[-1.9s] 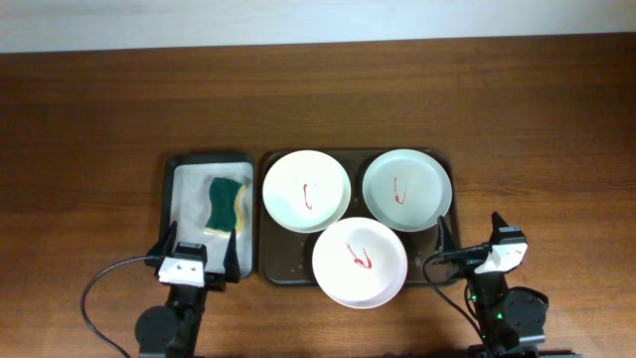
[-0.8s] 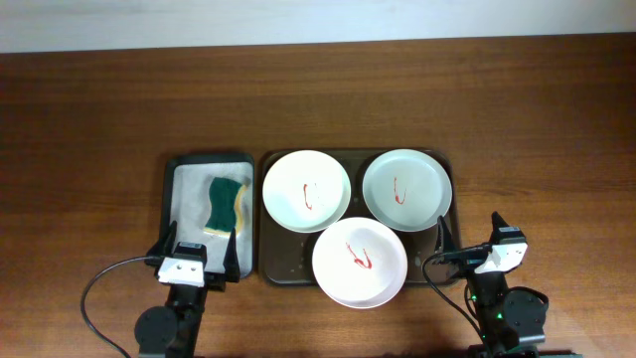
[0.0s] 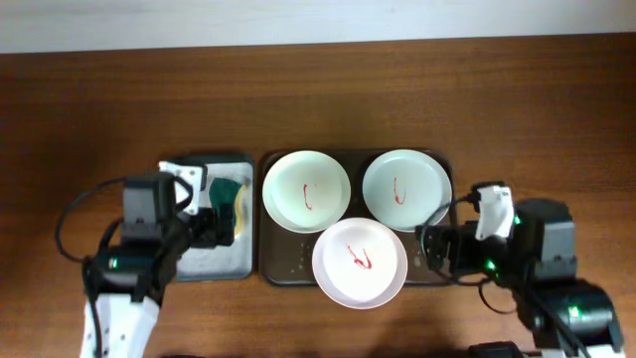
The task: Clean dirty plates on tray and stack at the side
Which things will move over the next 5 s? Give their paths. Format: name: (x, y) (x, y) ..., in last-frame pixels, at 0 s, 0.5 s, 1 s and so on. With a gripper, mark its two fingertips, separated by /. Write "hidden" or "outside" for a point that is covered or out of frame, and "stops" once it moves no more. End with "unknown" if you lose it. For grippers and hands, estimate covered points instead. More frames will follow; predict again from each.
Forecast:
pale pink plate: (360, 263) (360, 263) (360, 263) (352, 266) (345, 250) (344, 250) (344, 250) (343, 249) (342, 244) stops
cream plate: (306, 191) (306, 191) (306, 191) (306, 191) (304, 188) (292, 183) (279, 177) (270, 174) (273, 176) stops
green and yellow sponge: (226, 206) (227, 208) (222, 204) (222, 204) (222, 198) (257, 208) (293, 218) (322, 225) (328, 221) (343, 219) (334, 223)
robot's left gripper: (179, 207)/(231, 209) (219, 218)/(236, 218) (223, 212)/(223, 212) (223, 213)/(223, 213) (222, 206)/(222, 206) (347, 225)/(347, 225) (352, 251)/(352, 251) (324, 230)/(324, 230) (341, 251)/(341, 251) (334, 224)/(334, 224) (340, 241)/(340, 241)
robot's right gripper: (418, 231)/(464, 225) (406, 235)/(439, 235) (412, 262)/(438, 265) (394, 260)/(394, 260) (388, 250)/(388, 250) (387, 251)/(387, 251) (386, 253)/(387, 253) (385, 255)/(389, 255) (385, 255)/(389, 255) (382, 253)/(393, 255) (385, 248)/(385, 248)

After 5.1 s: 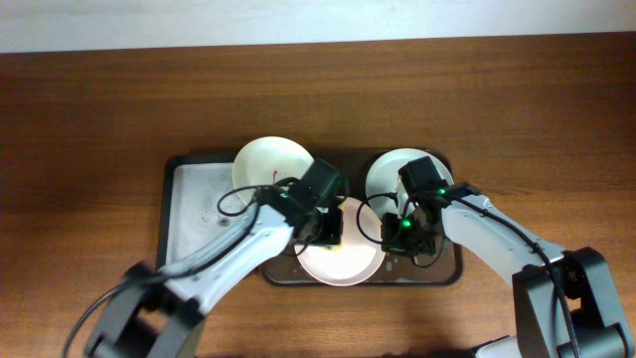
pale pink plate: (339, 241) (336, 240) (363, 218) (393, 185) (385, 172) (407, 176) (464, 189) (521, 203) stops
cream plate: (274, 177) (275, 176) (276, 179) (277, 179) (280, 179) (283, 180) (283, 180) (283, 180) (285, 185) (297, 220) (308, 239)
green and yellow sponge: (330, 225) (230, 201) (212, 213) (216, 215) (217, 219) (219, 215) stops
robot's left gripper: (332, 232)/(332, 232) (228, 209)/(228, 209) (206, 219)/(206, 219) (211, 221)/(219, 220) (199, 201)/(237, 200) (200, 205)/(239, 205) (225, 222)/(226, 222) (221, 229)/(230, 228) (206, 236)/(230, 236) stops
robot's right gripper: (383, 249)/(388, 250) (380, 248)/(381, 248) (412, 217)/(412, 217) (425, 183)/(425, 183) (426, 174)/(426, 174) (438, 169)/(438, 169) (575, 204)/(575, 204) (430, 162)/(455, 169) (320, 192)/(336, 189) (352, 238)/(354, 238) (330, 205)/(345, 195)

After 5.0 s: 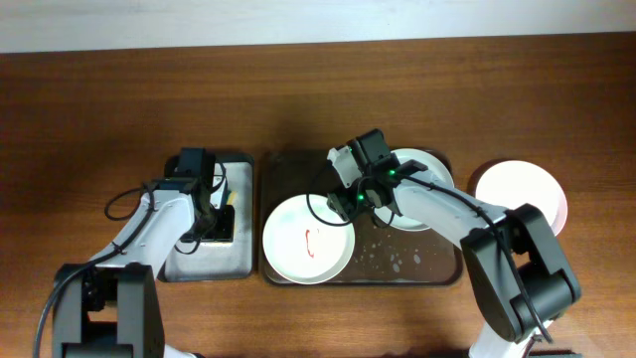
cream plate: (308, 239) (305, 219) (304, 205) (308, 212) (312, 204) stops
green and yellow sponge: (222, 216) (222, 216) (222, 216) (221, 217) (217, 223) (214, 215) (191, 166) (189, 149) (219, 178) (254, 201) (310, 200)
robot's left gripper: (206, 234)/(229, 234) (205, 234)/(230, 234) (206, 234)/(230, 234) (204, 233)/(232, 232) (213, 207)/(226, 207) (220, 219)/(220, 219) (181, 151)/(181, 151) (181, 150)/(181, 150) (240, 205)/(240, 205) (251, 173)/(251, 173) (325, 199)/(325, 199)
robot's right gripper: (330, 205)/(345, 195) (332, 214)/(347, 217) (344, 191)/(344, 191) (351, 202)/(351, 202) (355, 208)/(355, 208) (355, 208)/(355, 208) (355, 208)/(355, 208) (355, 208)/(355, 208) (355, 208)/(355, 208) (351, 205)/(358, 206) (355, 202)/(355, 202)

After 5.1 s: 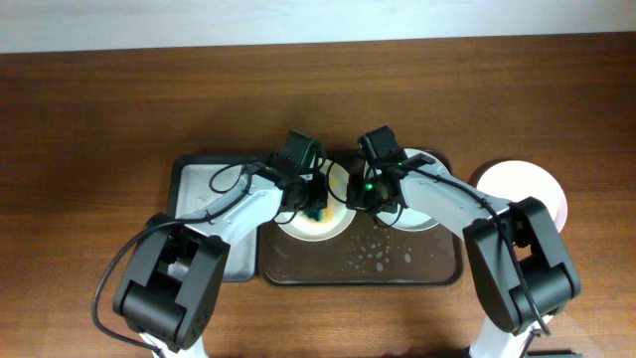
cream plate: (314, 200) (313, 204) (313, 204) (315, 198) (334, 159) (360, 138) (449, 154) (519, 180) (521, 201) stops
pale blue plate: (409, 189) (409, 189) (409, 189) (409, 189) (409, 189) (409, 189) (409, 189) (409, 189) (407, 189) (382, 195) (356, 204)
green and yellow sponge: (317, 200) (309, 204) (300, 200) (241, 175) (230, 201) (225, 210) (228, 212) (233, 214) (233, 219) stops
robot's left gripper: (318, 197)/(318, 197) (302, 193)/(302, 193) (303, 196)/(303, 196) (227, 170)/(227, 170) (213, 202)/(239, 198) (231, 186)/(231, 186) (215, 218)/(246, 214) (223, 229)/(244, 227) (212, 225)/(256, 223) (212, 225)/(256, 222) (225, 202)/(246, 200)
robot's right gripper: (355, 203)/(355, 203) (355, 206)/(355, 206) (354, 206)/(355, 206) (364, 194)/(364, 194) (371, 158)/(371, 157) (379, 146)/(379, 146) (526, 166)/(526, 166) (556, 200)/(556, 200) (453, 194)/(474, 201) (395, 220)/(410, 223) (397, 209)/(397, 209)

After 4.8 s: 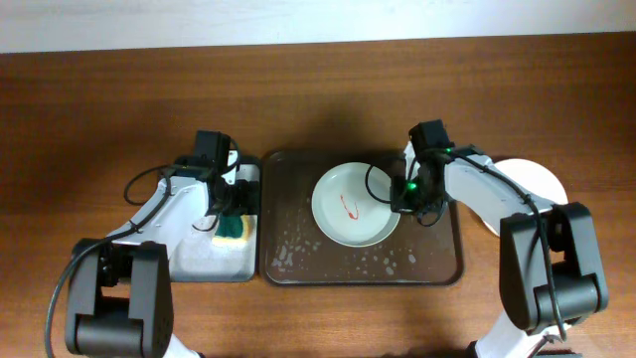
pale blue plate: (356, 204) (356, 204) (354, 205) (344, 208) (334, 211) (333, 212) (331, 212) (332, 212) (355, 192) (376, 166) (387, 147)
green and yellow sponge: (233, 220) (233, 222) (238, 200) (278, 200) (318, 200) (321, 201) (308, 206) (315, 207) (271, 201) (237, 201) (238, 209)
robot's left gripper: (215, 205)/(256, 203) (216, 216)/(247, 215) (216, 164)/(216, 164) (202, 147)/(202, 147) (304, 180)/(304, 180) (308, 210)/(308, 210) (318, 213)/(318, 213) (327, 206)/(327, 206) (259, 182)/(259, 182) (222, 207)/(251, 202) (236, 221)/(237, 221)
robot's right gripper: (397, 208)/(397, 208) (397, 209)/(397, 209) (397, 209)/(397, 209) (397, 209)/(397, 209) (374, 218)/(374, 218) (374, 217)/(374, 217) (375, 218)/(375, 218) (375, 218)/(376, 218) (375, 212)/(376, 212) (431, 163)/(431, 163) (421, 147)/(422, 147)

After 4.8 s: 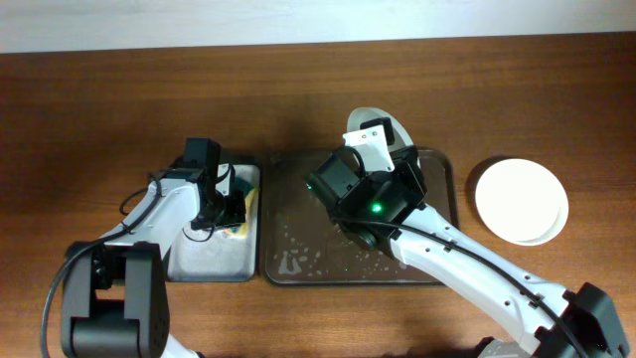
pale blue plate: (382, 147) (395, 146) (414, 149) (459, 170) (503, 191) (521, 200) stops
robot's left gripper: (230, 222)/(242, 220) (211, 201)/(254, 194) (242, 190)/(243, 190) (215, 202)/(259, 197) (215, 202)/(259, 197) (189, 228)/(233, 210) (178, 238)/(226, 228) stops
robot's right gripper: (415, 149)/(415, 149) (447, 147)/(447, 147) (443, 154)/(443, 154) (534, 171)/(534, 171) (546, 192)/(566, 209) (416, 207)/(462, 205) (446, 231)/(501, 224) (458, 237)/(516, 230) (448, 213)/(505, 203) (424, 227)/(475, 211) (424, 227)/(475, 211)

